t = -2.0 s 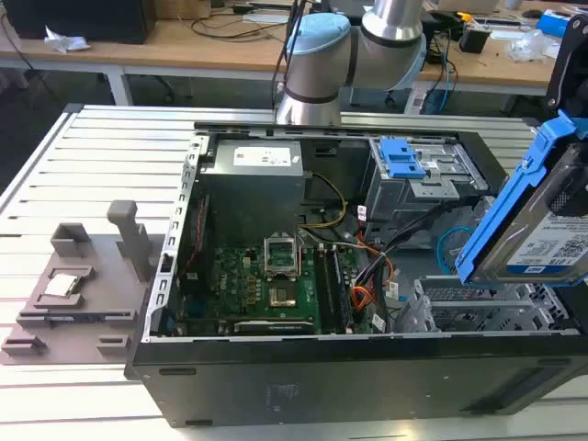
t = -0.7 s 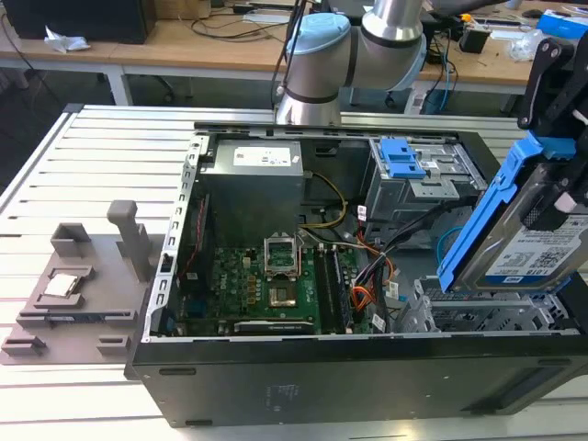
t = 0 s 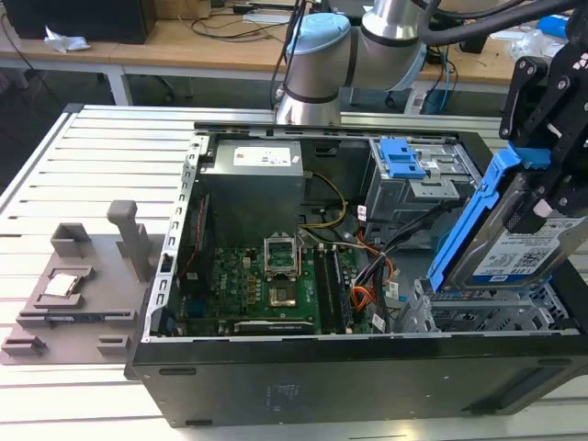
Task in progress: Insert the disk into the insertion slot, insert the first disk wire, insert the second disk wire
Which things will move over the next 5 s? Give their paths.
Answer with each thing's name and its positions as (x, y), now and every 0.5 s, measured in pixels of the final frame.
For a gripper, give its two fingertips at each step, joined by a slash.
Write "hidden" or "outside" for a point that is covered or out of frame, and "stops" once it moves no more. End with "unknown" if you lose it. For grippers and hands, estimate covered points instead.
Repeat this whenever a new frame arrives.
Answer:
hard disk in blue caddy: (522, 220) (519, 224) (516, 228) (512, 233) (508, 239) (504, 245) (500, 250) (492, 261) (482, 276) (472, 290) (462, 305)
gripper: (503, 202)/(519, 226) (501, 206)/(516, 229) (497, 212)/(512, 236) (494, 215)/(508, 238) (492, 216)/(506, 238) (489, 222)/(502, 245) (483, 230)/(496, 253) (477, 240)/(489, 262) (472, 246)/(484, 268) stops

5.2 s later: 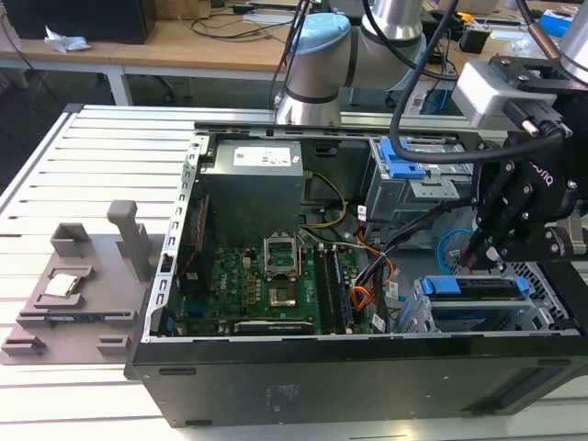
gripper: (473, 251)/(481, 265) (477, 258)/(477, 258) (477, 258)/(477, 258) (477, 258)/(477, 259) (482, 259)/(482, 259) (483, 252)/(483, 252) (477, 237)/(477, 238) (473, 229)/(474, 229) (472, 228)/(473, 228) (476, 228)/(476, 228) (473, 224)/(479, 233)

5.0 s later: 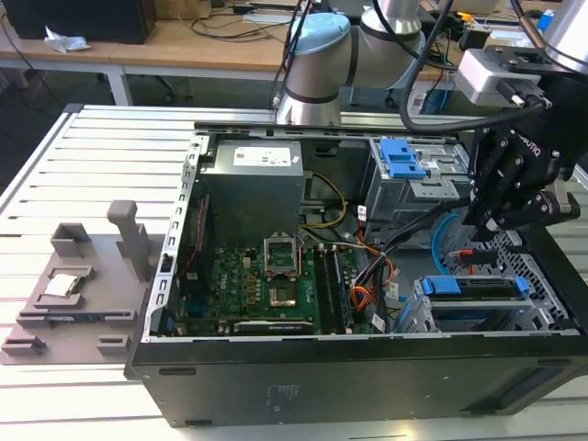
gripper: (473, 224)/(479, 233) (473, 224)/(482, 238) (479, 236)/(488, 250) (480, 241)/(490, 255) (480, 245)/(489, 259) (480, 248)/(489, 262) (482, 251)/(486, 259) (483, 253)/(486, 257) (486, 259)/(489, 264) stops

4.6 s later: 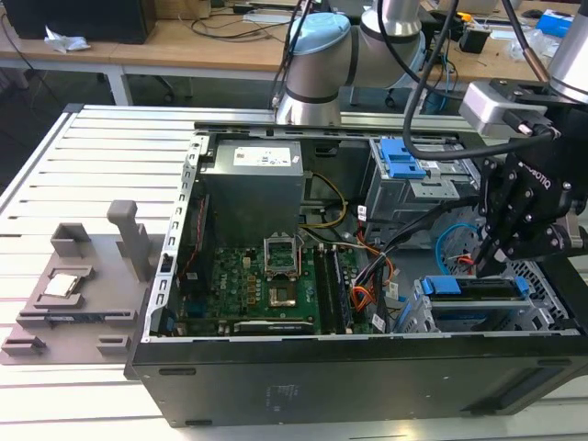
gripper: (486, 261)/(489, 265) (485, 263)/(488, 267) (484, 265)/(487, 269) (483, 266)/(486, 270) (487, 265)/(490, 270) (492, 266)/(494, 271) (493, 267)/(496, 272) (494, 269)/(496, 273) (495, 270)/(498, 275) stops

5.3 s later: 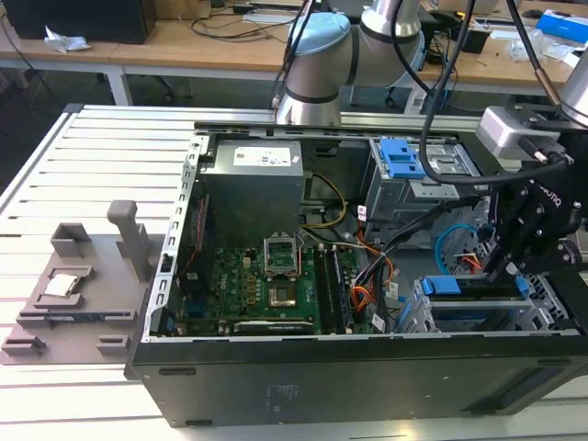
gripper: (495, 266)/(501, 276) (504, 255)/(511, 265) (508, 249)/(515, 259) (516, 246)/(516, 247) (518, 243)/(519, 244) (518, 243)/(519, 244) (518, 243)/(519, 244) (519, 243)/(519, 244) (518, 243)/(519, 244) (512, 234)/(526, 253) (506, 224)/(523, 246)

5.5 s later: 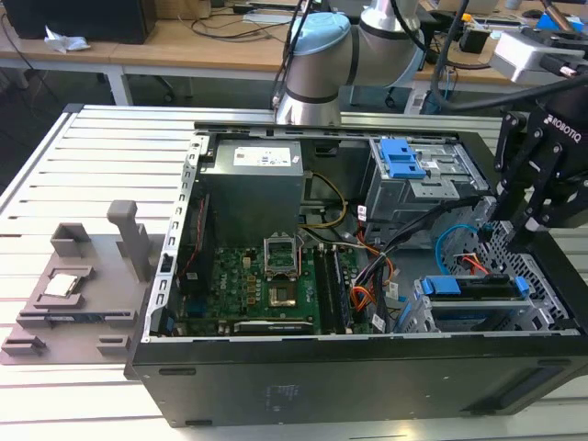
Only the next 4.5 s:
blue SATA cable: (459, 243) (459, 243) (459, 243) (460, 243) (461, 244) (462, 248) (462, 252) (462, 256) (461, 259) (459, 260)
gripper: (499, 218)/(516, 239) (489, 219)/(506, 241) (475, 224)/(492, 245) (473, 226)/(491, 247) (476, 231)/(487, 244) (480, 236)/(483, 240) (485, 250)/(488, 255) (485, 262)/(489, 266) (482, 268)/(485, 272) (479, 270)/(482, 275)

